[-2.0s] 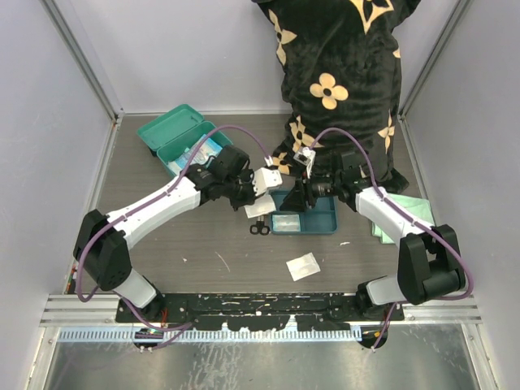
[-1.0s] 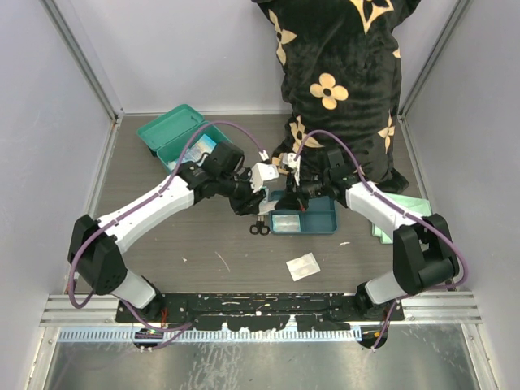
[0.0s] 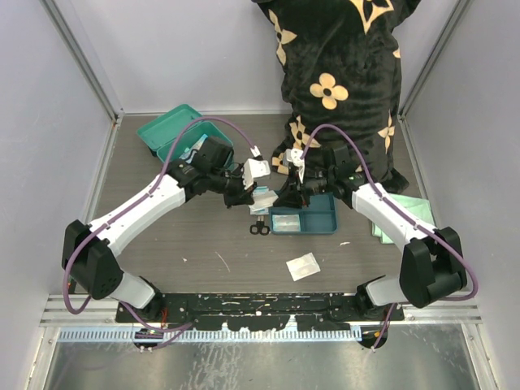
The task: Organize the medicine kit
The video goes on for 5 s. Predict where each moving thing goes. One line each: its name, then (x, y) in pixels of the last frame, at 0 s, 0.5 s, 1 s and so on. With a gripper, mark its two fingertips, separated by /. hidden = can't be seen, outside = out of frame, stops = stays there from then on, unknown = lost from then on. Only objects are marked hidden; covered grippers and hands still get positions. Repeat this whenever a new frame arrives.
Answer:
white gauze packet: (263, 200) (252, 184) hidden hidden hidden hidden hidden (286, 219) stops
left gripper: (253, 203)/(254, 201) (247, 188)/(248, 185) (256, 186)/(256, 184) (258, 184)/(258, 182) (260, 185)/(260, 182) (259, 187)/(259, 180) (256, 190)/(252, 178) (253, 194)/(246, 176) stops
right gripper: (274, 206)/(276, 195) (269, 182)/(272, 173) (267, 170)/(266, 160) (265, 171)/(264, 161) (263, 170)/(263, 165) (266, 171)/(266, 169) (278, 191)/(278, 188) (289, 210)/(289, 208) (292, 212)/(292, 210) (290, 215)/(290, 213) (289, 219)/(289, 214)

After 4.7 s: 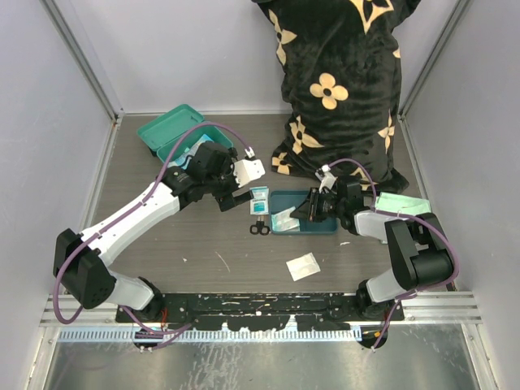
left gripper: (253, 195)/(245, 175) (253, 195)/(245, 175) (253, 195)/(245, 175) (253, 195)/(245, 175) (253, 195)/(245, 175) (252, 194)/(243, 174) (245, 185)/(235, 168) (238, 180)/(228, 163) (232, 175)/(221, 159) (233, 176)/(222, 160) (233, 180)/(222, 164)
right gripper: (290, 217)/(290, 213) (289, 220)/(289, 216) (288, 221)/(288, 216) (288, 221)/(288, 216) (289, 221)/(290, 215) (294, 220)/(294, 213) (312, 230)/(301, 219) (308, 257)/(302, 239) (304, 281)/(303, 257) (303, 282)/(304, 262) (305, 274)/(303, 266)

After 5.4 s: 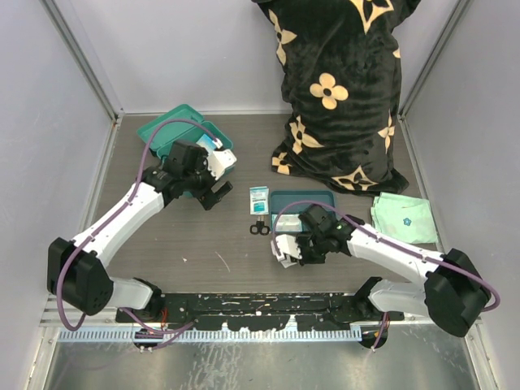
white gauze packet: (294, 256) (277, 235) (264, 226) (260, 220) (259, 208) (258, 178) (260, 171) (268, 171) (281, 195) (286, 214) (286, 221)
left gripper: (232, 185)/(220, 169) (234, 214)/(229, 194) (245, 230)/(246, 208) (251, 224)/(252, 211) (254, 208)/(254, 206) (252, 182)/(252, 179) (255, 175)/(255, 173) (253, 178)/(253, 174) (247, 178)/(246, 174) (243, 181)/(241, 177) (240, 184)/(238, 180)
right gripper: (301, 262)/(299, 260) (286, 239)/(285, 237) (276, 230)/(275, 228) (274, 223)/(273, 220) (274, 213)/(274, 206) (271, 190)/(274, 178) (268, 177)/(268, 173) (275, 175)/(275, 172) (288, 198)/(288, 195) (292, 215)/(292, 213) (292, 222)/(292, 219)

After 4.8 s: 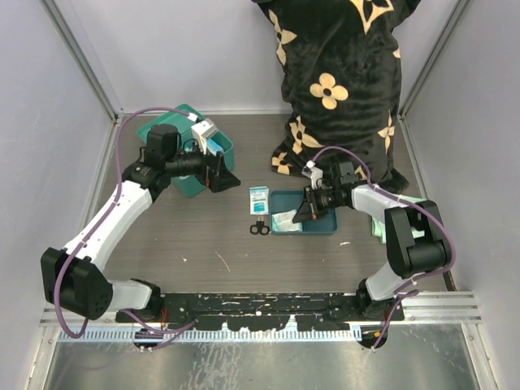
left gripper: (240, 184)/(238, 180) (239, 184)/(237, 180) (238, 184)/(237, 180) (238, 184)/(236, 180) (238, 184)/(236, 180) (237, 182)/(234, 178) (236, 182)/(230, 170) (241, 189)/(238, 165) (250, 192)/(259, 166) (258, 198)/(270, 174) (258, 199)/(269, 180)
right gripper: (292, 222)/(292, 219) (292, 222)/(292, 219) (292, 223)/(292, 219) (293, 222)/(293, 217) (293, 224)/(294, 218) (296, 220)/(295, 215) (304, 213)/(298, 208) (312, 209)/(300, 202) (318, 207)/(305, 199) stops

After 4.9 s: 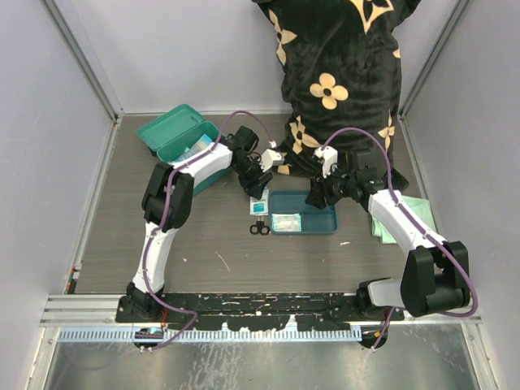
teal and white wipe sachet: (259, 202) (259, 206) (258, 208) (256, 209) (260, 206) (264, 202) (269, 199) (270, 202) (272, 205) (267, 180) (265, 158)
teal and white wipe sachet: (259, 201) (260, 205) (258, 208) stops
left gripper: (259, 199)/(271, 176) (255, 197)/(258, 194) (253, 196)/(255, 195) (250, 196)/(253, 195) (253, 194)/(255, 193) (256, 192)/(257, 191) (258, 190)/(260, 189) (262, 197)/(264, 195) (266, 204)/(268, 202) (262, 181)/(263, 179) (260, 160)/(260, 158)
right gripper: (320, 209)/(305, 202) (321, 210)/(305, 203) (316, 211)/(302, 204) (312, 211)/(298, 204) (302, 213)/(291, 206) (291, 214)/(284, 209) (280, 215)/(277, 211) (281, 216)/(279, 212) (282, 217)/(281, 213) (287, 195)/(285, 189) (283, 174)/(282, 168)

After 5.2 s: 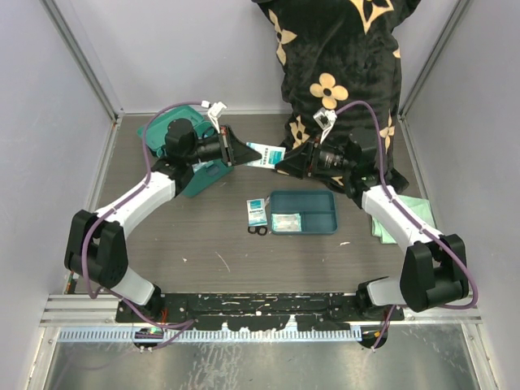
teal and white wipe sachet: (266, 156) (266, 157) (295, 173) (319, 206) (322, 216) (319, 218) stops
left gripper: (262, 158)/(262, 155) (262, 159)/(262, 157) (260, 166)/(258, 162) (258, 172)/(256, 168) (257, 173)/(255, 169) (256, 172)/(254, 168) (256, 173)/(254, 169) (254, 175)/(252, 171) (252, 180)/(249, 175) (251, 195)/(257, 181) (250, 207)/(263, 186)
right gripper: (276, 170)/(275, 165) (276, 165)/(275, 162) (303, 178)/(303, 175) (326, 208)/(325, 206) (328, 217)/(327, 215) (324, 221)/(323, 218) (328, 221)/(323, 217) (331, 214)/(325, 211) (335, 206)/(326, 202) (337, 208)/(325, 201) (338, 210)/(324, 200)

